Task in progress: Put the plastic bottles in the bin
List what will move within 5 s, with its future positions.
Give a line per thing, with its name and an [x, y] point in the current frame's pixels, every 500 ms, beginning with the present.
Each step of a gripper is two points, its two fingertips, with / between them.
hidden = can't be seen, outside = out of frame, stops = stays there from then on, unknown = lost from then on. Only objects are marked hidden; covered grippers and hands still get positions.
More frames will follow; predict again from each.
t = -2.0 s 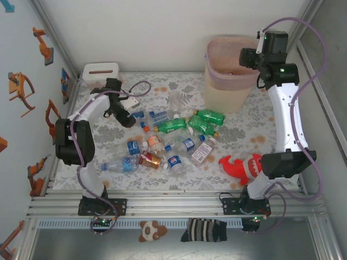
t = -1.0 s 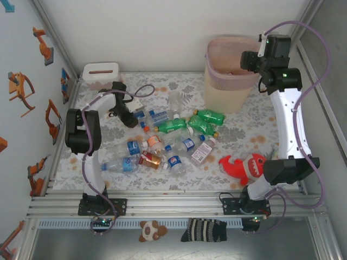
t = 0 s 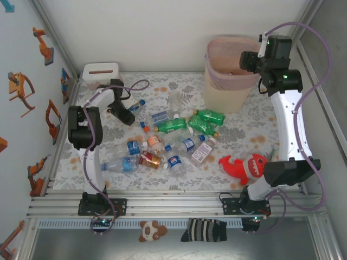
clear bottle with dark blue cap: [130, 109] [130, 109] [134, 93] [142, 81] [154, 80] [165, 79] [168, 79] [169, 78] [181, 68] [200, 54] [212, 55]
robot's left gripper: [123, 118]/[131, 124] [124, 119]/[130, 124] [127, 103]/[133, 107] [144, 88]/[148, 92] [165, 84]/[166, 92] [173, 92]/[172, 100] [175, 93]/[174, 101] [175, 91]/[174, 103] [161, 88]/[164, 104] [156, 92]/[161, 106] [155, 94]/[160, 108]
robot's right gripper: [244, 55]/[262, 58] [243, 55]/[261, 58] [236, 58]/[252, 60] [216, 60]/[225, 58] [186, 74]/[190, 62] [171, 82]/[171, 64] [165, 86]/[165, 71] [165, 83]/[165, 71] [171, 72]/[174, 63] [214, 36]/[222, 38] [231, 36]/[234, 46]

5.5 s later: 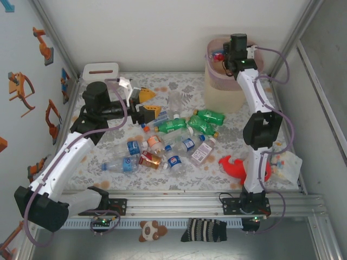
clear bottle with dark blue cap: [223, 56] [223, 63] hidden hidden hidden [228, 77] stops
robot's left gripper: [155, 97]/[160, 109] [155, 98]/[160, 110] [154, 98]/[160, 110] [150, 99]/[158, 109] [136, 107]/[148, 109] [110, 136]/[121, 126] [96, 165]/[100, 151] [102, 175]/[103, 162] [104, 173]/[104, 162] [104, 173]/[104, 164] [103, 172]/[103, 165]
robot's right gripper: [227, 46]/[228, 56] [227, 55]/[226, 64] [227, 54]/[225, 69] [231, 45]/[229, 61] [239, 31]/[237, 49] [242, 50]/[245, 67] [253, 56]/[259, 72] [255, 55]/[261, 71] stops

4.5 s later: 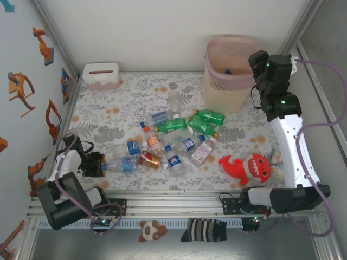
bluish bottle with light blue cap: [121, 165] [121, 165] [114, 161] [117, 144] [134, 121] [160, 119] [168, 120] [170, 120] [169, 119] [169, 119] [179, 100]
robot's left gripper: [104, 173]/[104, 164] [103, 172]/[103, 165] [94, 165]/[95, 159] [89, 137]/[91, 132] [111, 99]/[114, 98] [154, 96]/[155, 101] [164, 100]/[164, 106] [164, 100]/[164, 106] [164, 99]/[164, 105] [163, 99]/[163, 105] [135, 90]/[146, 109]
robot's right gripper: [256, 55]/[262, 71] [256, 55]/[262, 71] [257, 55]/[263, 71] [244, 53]/[254, 64] [214, 62]/[222, 59] [191, 106]/[190, 89] [179, 124]/[174, 105] [174, 132]/[168, 115] [172, 133]/[167, 118] [172, 132]/[167, 120] [174, 118]/[174, 108]

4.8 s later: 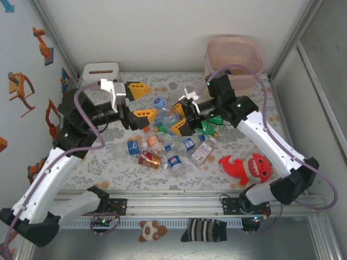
bluish bottle with light blue cap: [169, 118] [195, 73] [226, 50] hidden hidden hidden hidden hidden hidden hidden hidden
robot's left gripper: [151, 91]/[156, 111] [130, 89]/[145, 104] [133, 91]/[147, 103] [133, 92]/[147, 102] [133, 92]/[147, 101] [133, 95]/[147, 103] [131, 97]/[145, 103] [121, 115]/[134, 108] [112, 147]/[118, 132] [121, 162]/[122, 143] [124, 157]/[123, 142]
robot's right gripper: [172, 130]/[168, 119] [189, 83]/[194, 77] [219, 48]/[228, 49] [232, 59]/[243, 59] [231, 72]/[241, 72] [230, 75]/[243, 75] [232, 69]/[247, 69] [237, 54]/[252, 55] [238, 55]/[254, 57] [238, 60]/[254, 63] [239, 60]/[255, 63]

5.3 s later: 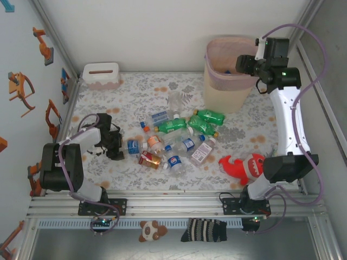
blue-label bottle with white cap: [129, 147] [132, 128] [136, 110] [139, 92] [138, 83] [138, 82] [138, 82] [138, 81] [137, 81] [162, 71] [193, 59]
robot's left gripper: [123, 157]/[122, 145] [118, 151]/[116, 141] [128, 130]/[125, 119] [137, 98]/[132, 87] [135, 90]/[128, 78] [135, 89]/[128, 78] [135, 88]/[128, 77] [134, 88]/[127, 77] [133, 88]/[127, 77] [133, 90]/[123, 74] [125, 91]/[121, 74]
robot's right gripper: [239, 61]/[256, 63] [239, 61]/[255, 63] [214, 66]/[226, 64] [183, 66]/[191, 58] [158, 75]/[163, 65] [149, 77]/[152, 71] [150, 75]/[152, 70] [150, 77]/[152, 72] [150, 79]/[152, 75] [157, 72]/[159, 69] [192, 49]/[196, 48]

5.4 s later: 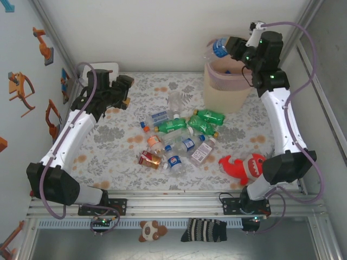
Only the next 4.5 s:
blue-label bottle with white cap: [219, 49] [222, 56] [223, 64] [222, 72] stops
robot's left gripper: [129, 98]/[133, 83] [129, 101]/[137, 90] [134, 109]/[143, 101] [136, 114]/[146, 106] [135, 119]/[147, 113] [138, 128]/[150, 123] [140, 130]/[148, 125] [144, 132]/[150, 128] [144, 133]/[149, 130] [140, 122]/[144, 119]
robot's right gripper: [228, 39]/[232, 41] [239, 41]/[243, 44] [227, 58]/[230, 61] [225, 62]/[233, 67] [234, 50]/[244, 55] [241, 44]/[252, 49] [244, 51]/[255, 55] [244, 52]/[256, 56] [245, 52]/[257, 57] [244, 56]/[256, 60]

